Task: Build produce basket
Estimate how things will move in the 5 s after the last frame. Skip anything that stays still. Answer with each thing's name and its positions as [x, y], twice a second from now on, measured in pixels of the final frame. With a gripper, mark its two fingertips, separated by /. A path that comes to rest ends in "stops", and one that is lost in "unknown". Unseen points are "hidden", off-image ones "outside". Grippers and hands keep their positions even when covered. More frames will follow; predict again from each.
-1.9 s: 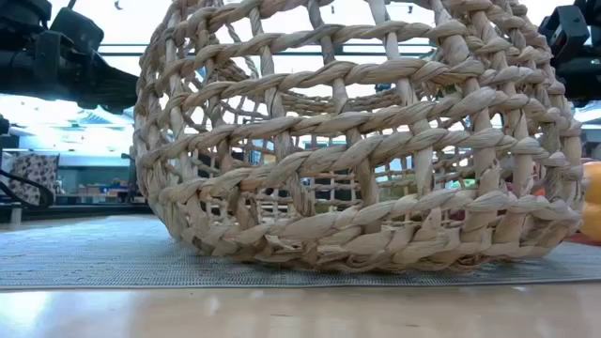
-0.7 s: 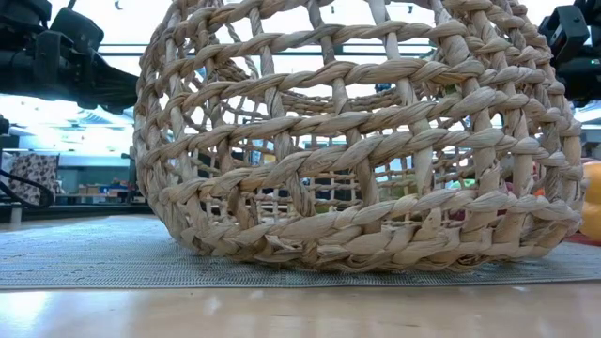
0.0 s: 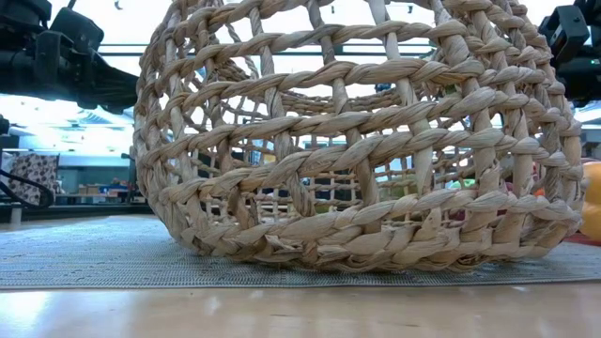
left gripper: [175, 97]/[173, 102] [175, 97]/[173, 102] [175, 97]/[173, 102] [175, 97]/[173, 102] [176, 97]/[174, 102] [177, 97]/[175, 102] [177, 97]/[175, 102] [177, 83]/[175, 88] [177, 59]/[175, 64] [163, 33]/[161, 37] [178, 44]/[170, 80]

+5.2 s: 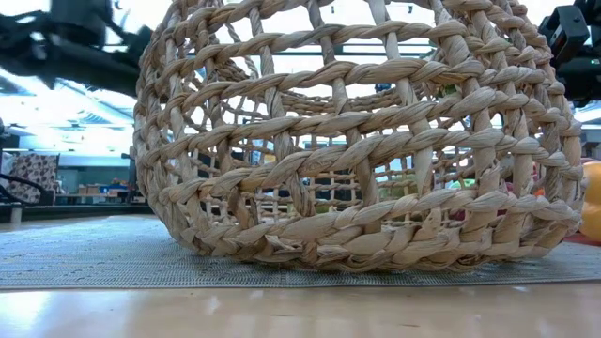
green cucumber: [329, 209] [329, 209] [329, 209] [329, 209] [329, 209] [329, 209] [329, 209] [329, 209] [329, 209] [329, 207] [321, 168]
left gripper: [188, 52]/[177, 104] [231, 134]/[203, 159] [277, 184]/[229, 195] [290, 196]/[239, 204] [294, 200]/[244, 207] [297, 199]/[247, 207] [312, 199]/[261, 207] [335, 198]/[284, 209] [342, 201]/[297, 211] [343, 203]/[307, 210] [326, 166]/[302, 175]

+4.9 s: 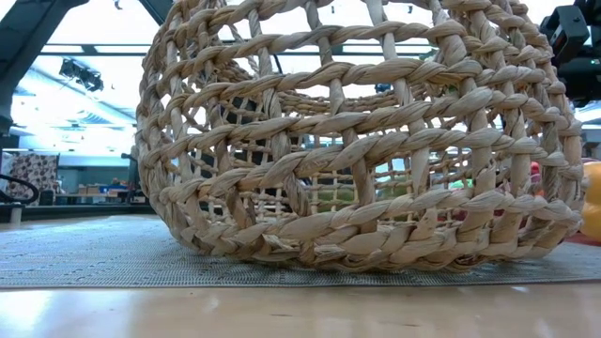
green cucumber: [331, 199] [282, 45] [291, 11] hidden hidden hidden hidden hidden [369, 59] [363, 79] [358, 98]
left gripper: [336, 194]/[308, 202] [287, 52]/[277, 66] [301, 9]/[281, 21] outside outside outside outside outside [344, 53]/[326, 71] [341, 72]/[320, 89] [337, 91]/[315, 107]

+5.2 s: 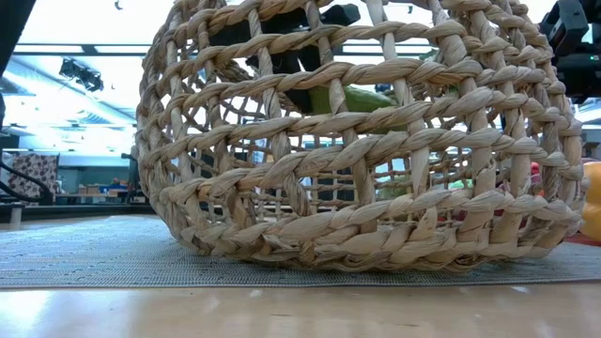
green cucumber: [356, 106] [329, 168] [313, 206] [313, 206] [313, 206] [313, 206] [313, 206] [313, 206] [301, 208] [293, 209] [286, 209]
left gripper: [336, 99]/[313, 114] outside outside outside outside outside outside [205, 11]/[190, 26] outside outside outside
right gripper: [498, 90]/[501, 96] [498, 90]/[501, 96] [497, 89]/[500, 95] [491, 61]/[494, 68] [484, 38]/[490, 46] [481, 30]/[500, 41] [479, 32]/[502, 44] [475, 18]/[497, 28] outside outside outside

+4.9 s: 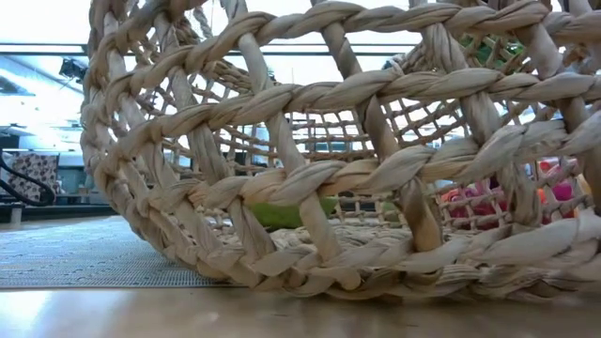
left gripper: outside [155, 19]/[139, 36] [155, 24]/[140, 40] [154, 29]/[141, 43] stops
right gripper: outside [488, 38]/[516, 45] [493, 49]/[524, 55] [501, 67]/[535, 72] [508, 84]/[547, 88] [513, 100]/[556, 105] [516, 110]/[565, 114] [520, 127]/[574, 130] [525, 150]/[585, 151] [537, 170]/[594, 170] [542, 174]/[598, 174]

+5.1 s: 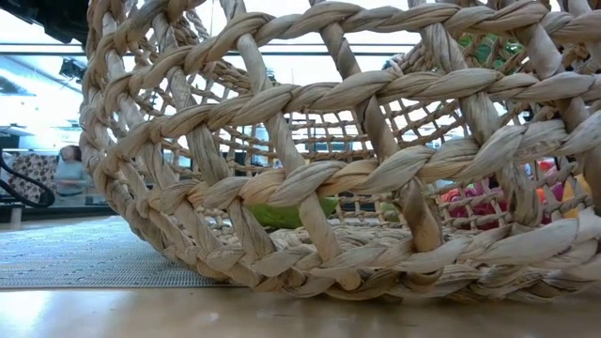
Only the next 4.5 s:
right gripper: [543, 174]/[598, 174] [543, 173]/[598, 173] [548, 162]/[599, 162] [554, 136]/[599, 136] outside outside outside outside outside outside

